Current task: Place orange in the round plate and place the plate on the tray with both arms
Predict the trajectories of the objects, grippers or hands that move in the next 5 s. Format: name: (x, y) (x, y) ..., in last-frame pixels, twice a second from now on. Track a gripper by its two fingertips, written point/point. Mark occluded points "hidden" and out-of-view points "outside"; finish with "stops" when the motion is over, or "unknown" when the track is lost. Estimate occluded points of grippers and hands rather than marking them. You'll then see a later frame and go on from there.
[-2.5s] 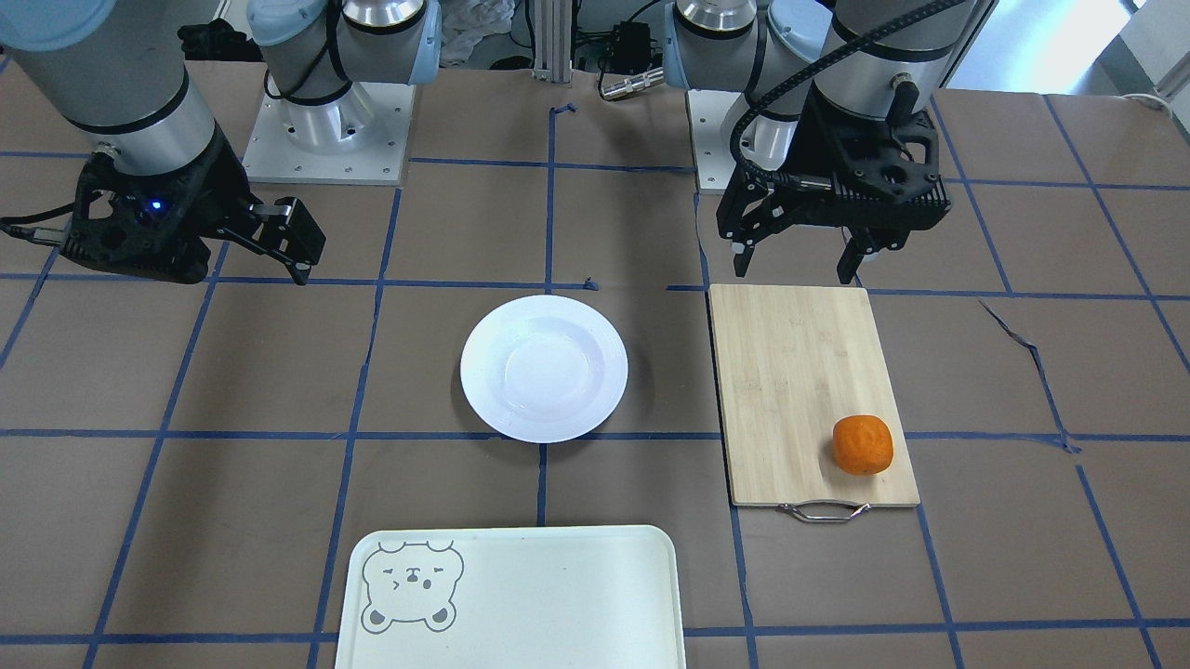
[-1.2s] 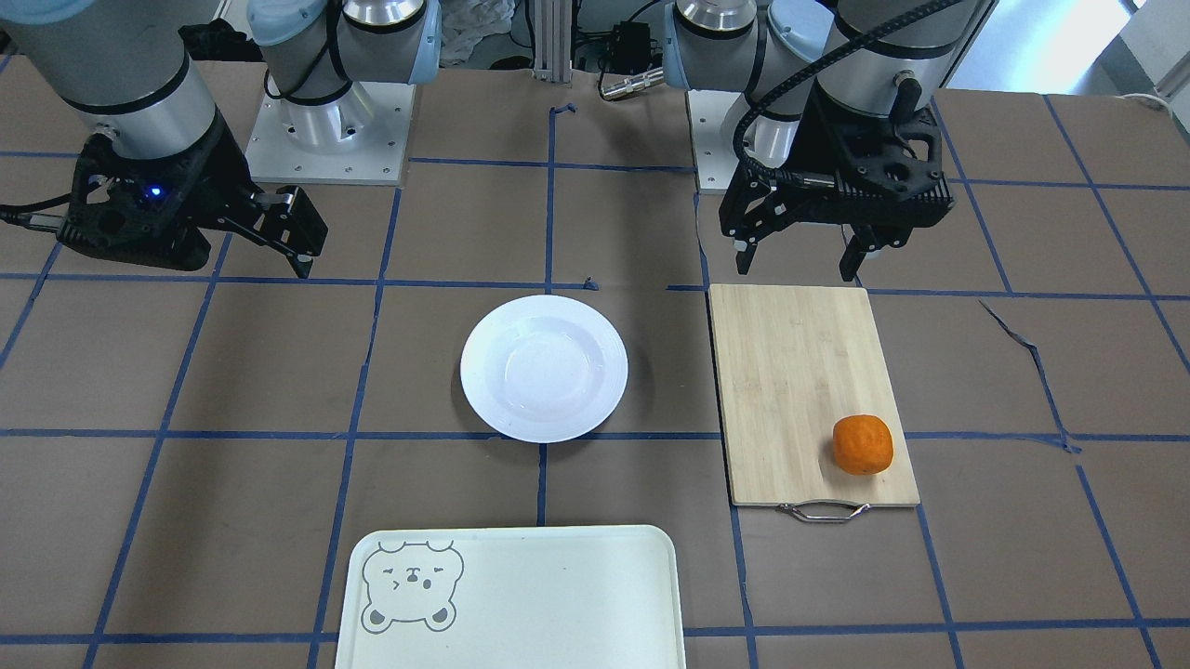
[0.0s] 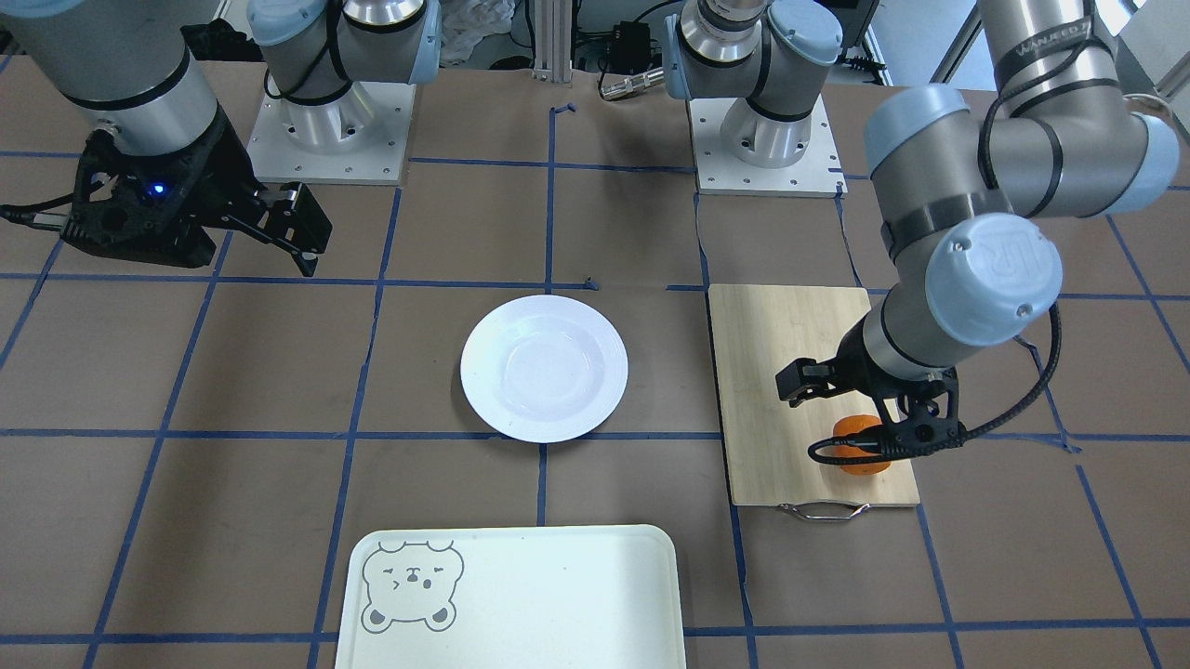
orange: (861, 444) (861, 444) (861, 444) (842, 441) (719, 402) (562, 350) (562, 356) stops
robot's left gripper: (868, 385)/(792, 392) (896, 407)/(823, 411) (898, 428)/(830, 431) (879, 436)/(827, 434) (756, 382)/(702, 376) (599, 343)/(549, 342) (580, 348)/(527, 345) (644, 305)/(564, 303) (681, 209)/(592, 200) (785, 223)/(694, 215) (841, 237)/(749, 233)
robot's right gripper: (309, 271)/(215, 259) (313, 273)/(220, 262) (310, 272)/(217, 260) (311, 274)/(218, 262) (312, 275)/(219, 264) (314, 280)/(222, 269) (315, 287)/(224, 276) (316, 298)/(226, 287) (345, 324)/(263, 316) (407, 374)/(337, 372) (460, 398)/(402, 403)

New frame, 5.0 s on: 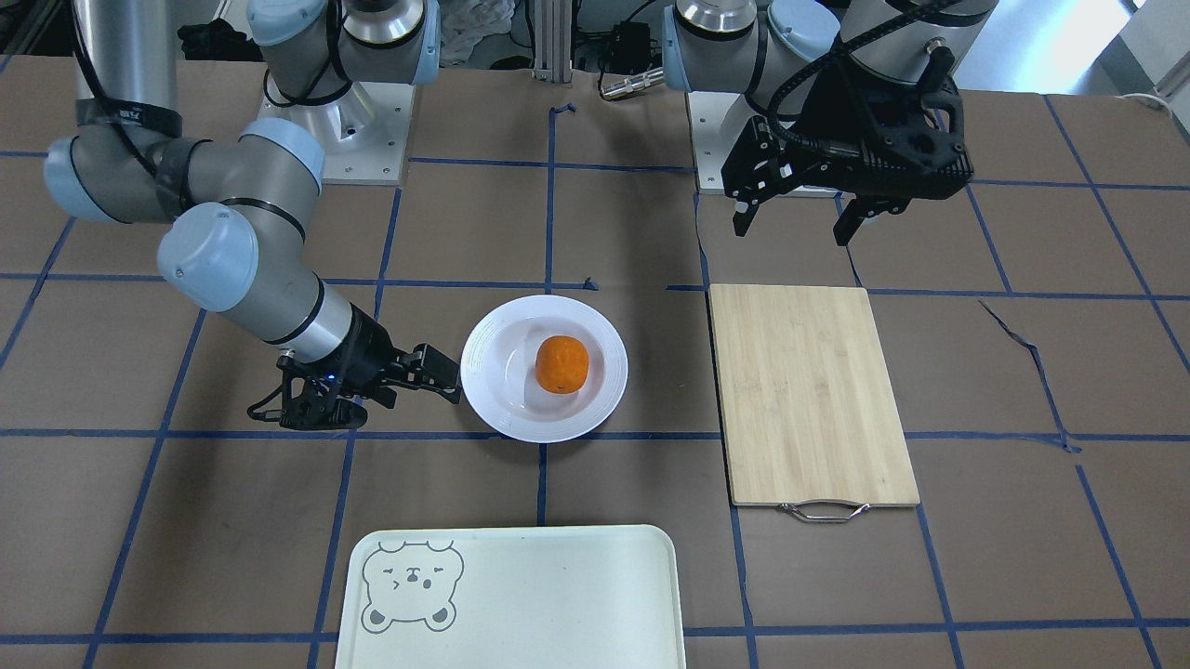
orange: (562, 364) (562, 364) (562, 364) (562, 371) (563, 385) (575, 407) (587, 429) (572, 469) (537, 537) (522, 575) (515, 601)
white round plate: (545, 368) (545, 368) (545, 368) (546, 371) (549, 378) (552, 397) (561, 423) (568, 483) (560, 569) (544, 596) (533, 614)
robot's left gripper: (837, 235)/(745, 230) (861, 250)/(768, 255) (854, 233)/(763, 237) (851, 232)/(761, 235) (848, 232)/(757, 234) stops
robot's right gripper: (456, 397)/(397, 401) (488, 404)/(435, 411) (514, 396)/(467, 404) (520, 390)/(482, 396) (507, 394)/(500, 396) (504, 411)/(500, 412) (512, 426)/(508, 428) (512, 493)/(508, 495) (507, 590)/(503, 591) (491, 633)/(487, 634) (474, 642)/(468, 643)

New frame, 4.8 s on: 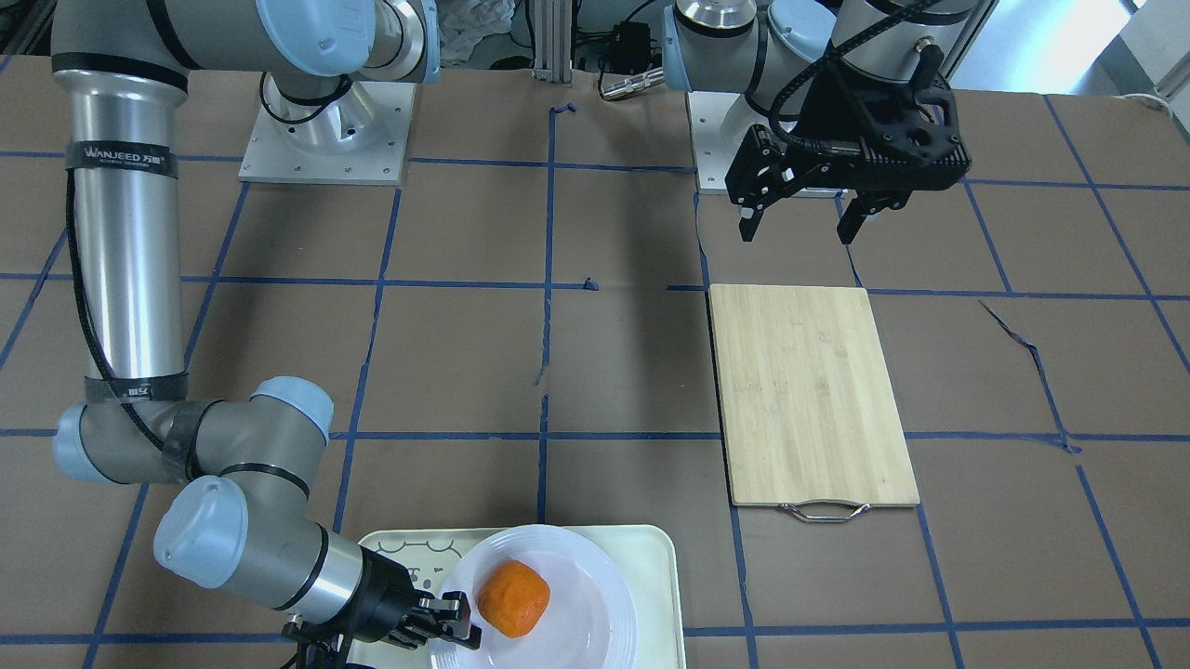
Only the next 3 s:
robot's right gripper: (477, 640)/(473, 641) (471, 645)/(447, 647) (433, 632)/(370, 629) (374, 505)/(298, 494) (322, 383)/(235, 368) (327, 313)/(239, 299) (327, 270)/(235, 257)

